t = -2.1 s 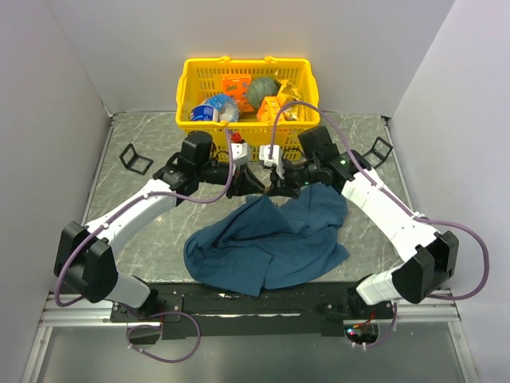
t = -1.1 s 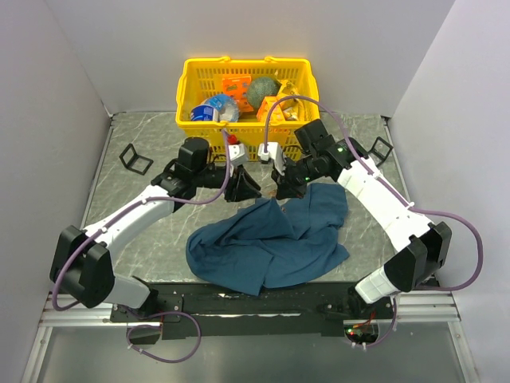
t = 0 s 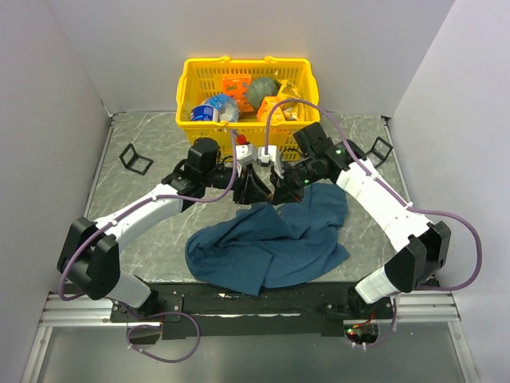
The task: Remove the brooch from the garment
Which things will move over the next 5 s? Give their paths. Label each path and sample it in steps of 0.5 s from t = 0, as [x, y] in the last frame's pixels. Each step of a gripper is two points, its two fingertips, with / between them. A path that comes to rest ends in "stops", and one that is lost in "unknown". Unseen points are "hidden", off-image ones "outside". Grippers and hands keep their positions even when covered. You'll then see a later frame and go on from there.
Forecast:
gold leaf brooch: [271, 198] [271, 199] [272, 199] [273, 198] [275, 196] [277, 193] [277, 190] [277, 188] stops
robot's left gripper: [270, 193]/[271, 199] [269, 194]/[269, 201] [268, 196]/[268, 198] [269, 199]/[269, 199] [270, 197]/[270, 197] [271, 190]/[271, 190] [272, 186]/[272, 186] [270, 185]/[270, 185] stops
robot's right gripper: [273, 203]/[273, 203] [275, 202]/[275, 202] [275, 203]/[275, 203] [276, 204]/[276, 204] [285, 198]/[286, 182] [282, 207]/[281, 197] [279, 201]/[279, 197] [283, 194]/[283, 188] [279, 191]/[280, 184] [278, 197]/[278, 189] [276, 196]/[277, 188]

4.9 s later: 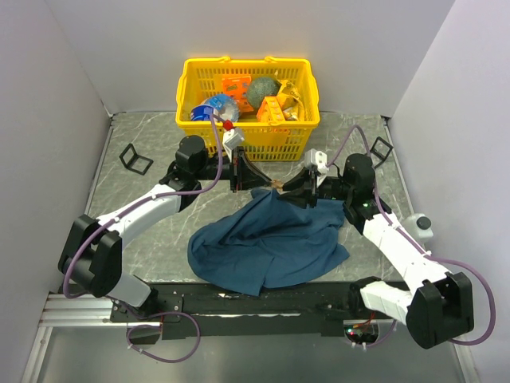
gold leaf brooch: [277, 184] [277, 184] [277, 184] [276, 184] [275, 188] [269, 209] [267, 215] [267, 216] [268, 217] [268, 214] [271, 206]
robot's left gripper: [271, 182]/[271, 182] [270, 182]/[270, 182] [270, 181]/[270, 181] [270, 181]/[270, 181] [270, 181]/[270, 181] [262, 177]/[263, 180] [269, 168]/[272, 181] [267, 194]/[270, 203] [261, 213]/[264, 220] [265, 220]/[266, 222] [268, 213]/[268, 214]
robot's right gripper: [276, 197]/[277, 189] [278, 194]/[278, 189] [279, 192]/[280, 187] [279, 190]/[280, 186] [279, 187]/[279, 187] [284, 176]/[284, 176] [292, 192]/[292, 191] [312, 198]/[318, 187] stops

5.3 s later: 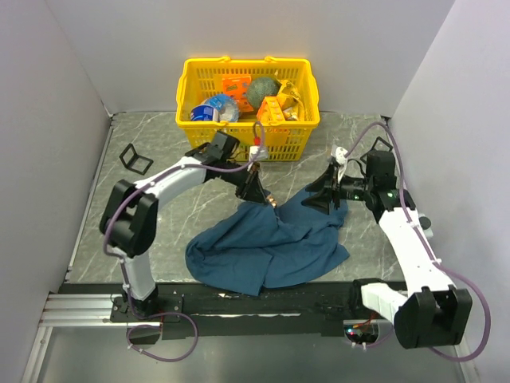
gold leaf brooch: [272, 201] [273, 194] [274, 188] [274, 188] [273, 188] [273, 189] [272, 191] [272, 192] [274, 194] stops
robot's left gripper: [268, 203]/[268, 204] [271, 192]/[271, 193] [271, 190]/[271, 191] [270, 191]/[270, 192] [270, 190]/[270, 191] [269, 191]/[269, 192] [268, 192]/[268, 193] stops
robot's right gripper: [301, 202]/[305, 189] [284, 198]/[287, 185] [277, 197]/[279, 186] [273, 203]/[275, 190] [273, 203]/[274, 190] [276, 199]/[276, 191] [279, 190]/[279, 180] [269, 194]/[268, 184] stops

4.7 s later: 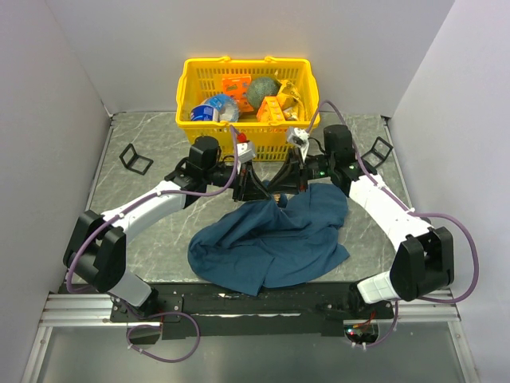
gold leaf brooch: [276, 195] [276, 195] [276, 196] [276, 196] [275, 193] [271, 187] [267, 185] [269, 182] [270, 181] stops
robot's left gripper: [270, 196]/[270, 197] [270, 196]/[270, 197] [270, 195]/[271, 198] [266, 190]/[267, 200] [258, 198]/[258, 200] [269, 208]/[269, 209] [275, 210]/[276, 217] [268, 204]/[268, 218] [269, 206]/[266, 224] [267, 199]/[261, 225] [256, 177]/[258, 204]
robot's right gripper: [267, 190]/[267, 187] [268, 193]/[267, 187] [268, 190]/[268, 190] [268, 192]/[268, 192] [269, 184]/[269, 184] [264, 179]/[264, 179] [260, 179]/[260, 179] [269, 175]/[269, 175] [271, 173]/[271, 173] [273, 170]/[273, 170] [274, 174]/[274, 174]

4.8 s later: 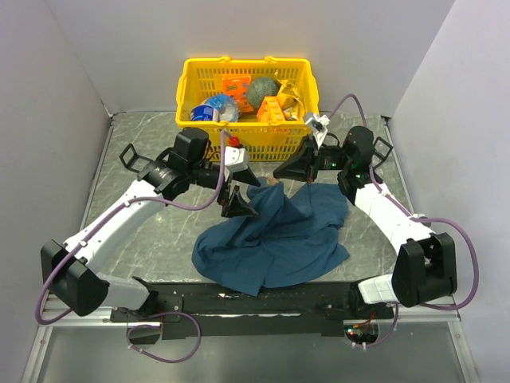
gold leaf brooch: [273, 180] [274, 185] [277, 187] [278, 186] [278, 185] [279, 184] [280, 184] [282, 183] stops
robot's left gripper: [259, 185]/[258, 212] [262, 165]/[267, 190] [275, 173]/[277, 191] [278, 175]/[279, 187] [275, 177]/[276, 185] [276, 176]/[277, 184] [278, 179]/[279, 184] [280, 181]/[281, 183] [280, 177]/[281, 182] [279, 177]/[280, 185] [270, 175]/[272, 184]
robot's right gripper: [273, 173]/[273, 173] [275, 177]/[275, 177] [276, 179]/[276, 179] [276, 179]/[276, 179] [278, 177]/[278, 177] [278, 176]/[278, 176] [278, 175]/[278, 175] [279, 174]/[279, 174] [279, 175]/[279, 175] [279, 176]/[279, 176] [286, 173]/[286, 173]

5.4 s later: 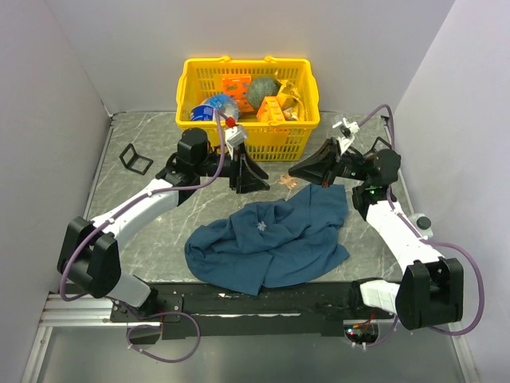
robot's left gripper: [268, 177]/[270, 186] [273, 176]/[274, 185] [278, 180]/[279, 187] [279, 184]/[279, 185] [279, 184]/[279, 184] [277, 185]/[277, 185] [279, 187]/[279, 187] [278, 188]/[278, 188] [278, 188]/[278, 188] [278, 189]/[278, 189] [277, 193]/[277, 193]
robot's right gripper: [289, 170]/[289, 170] [287, 170]/[287, 170] [286, 171]/[286, 171] [285, 172]/[285, 172] [285, 179]/[286, 170] [286, 191]/[287, 168] [286, 184]/[290, 162] [293, 184]/[303, 165] [294, 197]/[299, 176] [289, 198]/[292, 178] [298, 187]/[304, 168]

